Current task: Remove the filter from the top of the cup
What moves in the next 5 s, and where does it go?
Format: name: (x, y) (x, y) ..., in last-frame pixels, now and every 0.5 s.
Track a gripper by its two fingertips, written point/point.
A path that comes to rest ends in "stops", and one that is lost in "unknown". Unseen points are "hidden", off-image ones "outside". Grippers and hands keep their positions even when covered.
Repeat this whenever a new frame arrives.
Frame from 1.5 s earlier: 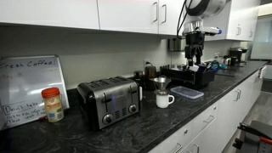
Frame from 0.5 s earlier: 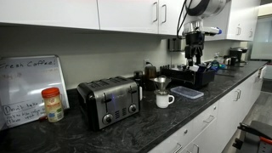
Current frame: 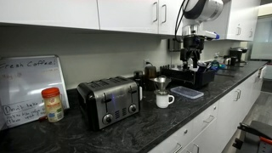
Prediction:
gripper: (194, 67)/(186, 68) (185, 72)/(173, 70) (182, 72)/(169, 68) (182, 78)/(169, 72) (181, 81)/(169, 74) (179, 85)/(167, 79) (173, 85)/(162, 78) stops

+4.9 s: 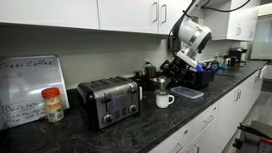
metal cone coffee filter: (162, 85) (162, 85) (162, 85) (162, 85) (161, 85) (160, 84) (163, 78) (167, 73) (168, 72) (168, 73) (168, 75)
gripper: (172, 84)/(161, 76) (173, 85)/(162, 78) (174, 86)/(162, 79) (170, 86)/(164, 82) (167, 84)/(166, 84) (167, 84)/(166, 84) (166, 76)/(166, 76) (169, 71)/(168, 70) (173, 67)/(172, 67) (172, 70)/(172, 70) (170, 74)/(170, 74)

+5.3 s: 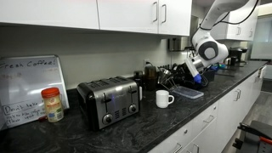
metal cone coffee filter: (167, 78) (166, 84) (167, 85) (168, 85) (168, 82) (166, 79) (164, 78) (164, 79) (165, 81) (167, 82) (168, 83)
gripper: (168, 78)/(168, 77) (167, 84)/(166, 84) (167, 85)/(167, 84) (170, 86)/(170, 85) (172, 83)/(171, 83) (167, 79)/(167, 78) (163, 75)/(163, 75) (165, 79)/(165, 79) (167, 81)/(167, 81) (168, 84)/(168, 83) (170, 85)/(170, 84)

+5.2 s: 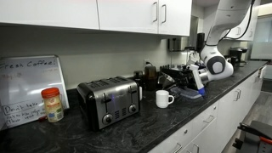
metal cone coffee filter: (168, 83) (169, 84) (170, 85) (172, 87) (173, 88) (175, 89) (175, 90) (175, 92) (175, 93) stops
gripper: (170, 85)/(170, 84) (171, 86)/(171, 85) (173, 86)/(173, 86) (175, 89)/(175, 88) (177, 90)/(176, 89) (179, 91)/(179, 90) (179, 92)/(179, 91) (180, 93)/(180, 93) (181, 95)/(180, 93) (185, 98)/(178, 92) (189, 95)/(179, 87)

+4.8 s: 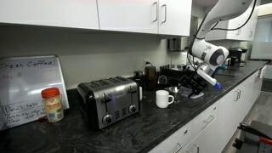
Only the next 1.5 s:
gripper: (188, 97)/(178, 90) (190, 90)/(180, 83) (193, 82)/(182, 76) (195, 77)/(184, 73)

